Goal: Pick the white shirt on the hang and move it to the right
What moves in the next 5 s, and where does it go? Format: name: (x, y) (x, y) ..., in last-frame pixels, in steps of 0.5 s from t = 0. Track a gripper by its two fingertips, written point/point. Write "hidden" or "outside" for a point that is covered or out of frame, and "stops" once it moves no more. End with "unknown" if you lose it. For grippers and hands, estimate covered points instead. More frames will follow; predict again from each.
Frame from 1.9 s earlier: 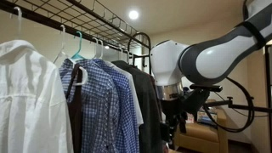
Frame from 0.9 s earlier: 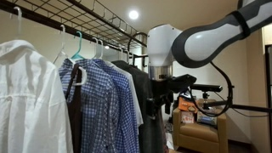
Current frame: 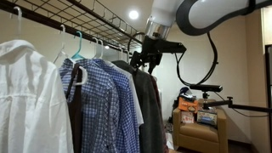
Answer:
gripper: (149, 73)/(135, 75) (135, 57)/(120, 54) (121, 54)/(107, 50) (110, 57)/(96, 52) (110, 58)/(96, 53) (112, 59)/(98, 55) (116, 62)/(102, 58) (120, 64)/(107, 60) (114, 63)/(101, 57) (115, 60)/(102, 54) (111, 57)/(99, 52)

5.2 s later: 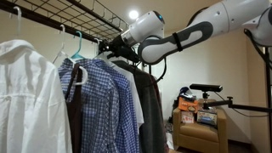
white short-sleeved shirt on hanger: (119, 106) (119, 107) (124, 107) (131, 110) (139, 113) (149, 118) (164, 125) (179, 131) (187, 132) (186, 126) (184, 122)
gripper: (107, 58)/(98, 54) (103, 61)/(100, 60) (108, 61)/(106, 61) (110, 55)/(109, 55) (122, 61)/(121, 60) (138, 79)/(137, 79) (155, 94)/(154, 94) (169, 106)/(168, 106) (178, 106)/(177, 105) (176, 93)/(174, 93) (179, 88)/(178, 88)

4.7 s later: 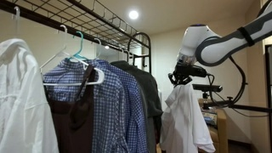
white short-sleeved shirt on hanger: (185, 124) (183, 120) (179, 115) (173, 114) (168, 114) (166, 114) (165, 115) (166, 115) (172, 118) (174, 117) (172, 113)
gripper: (176, 89)/(175, 89) (179, 85)/(178, 85) (174, 75)/(172, 75) (162, 71)/(161, 71) (158, 73)/(157, 72) (150, 72)/(149, 72) (148, 73)/(147, 73) (149, 73)/(148, 73) (155, 78)/(153, 78) (161, 83)/(160, 83) (162, 74)/(161, 74)

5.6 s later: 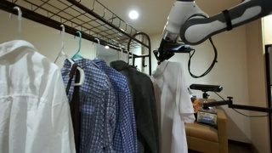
white short-sleeved shirt on hanger: (170, 108) (170, 109) (171, 109) (165, 108) (164, 108) (167, 107) (170, 105) (173, 103) (165, 104) (157, 104) (152, 103)
gripper: (160, 64)/(159, 64) (161, 65)/(160, 65) (165, 65)/(164, 65) (155, 64)/(154, 63) (156, 64)/(155, 64) (159, 64)/(158, 64) (169, 60)/(167, 60) (161, 57)/(160, 57) (155, 60)/(155, 60) (146, 57)/(145, 57) (136, 61)/(135, 60)

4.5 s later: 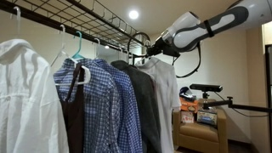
white short-sleeved shirt on hanger: (158, 104) (153, 103) (148, 103) (144, 102) (143, 107) stops
gripper: (147, 57)/(146, 57) (136, 60)/(135, 60) (135, 60)/(134, 60) (131, 60)/(130, 60) (130, 67)/(129, 67) (132, 66)/(131, 66) (136, 58)/(132, 58) (149, 59)/(141, 60) (157, 56)/(149, 57) (159, 53)/(151, 54) (164, 68)/(157, 71)

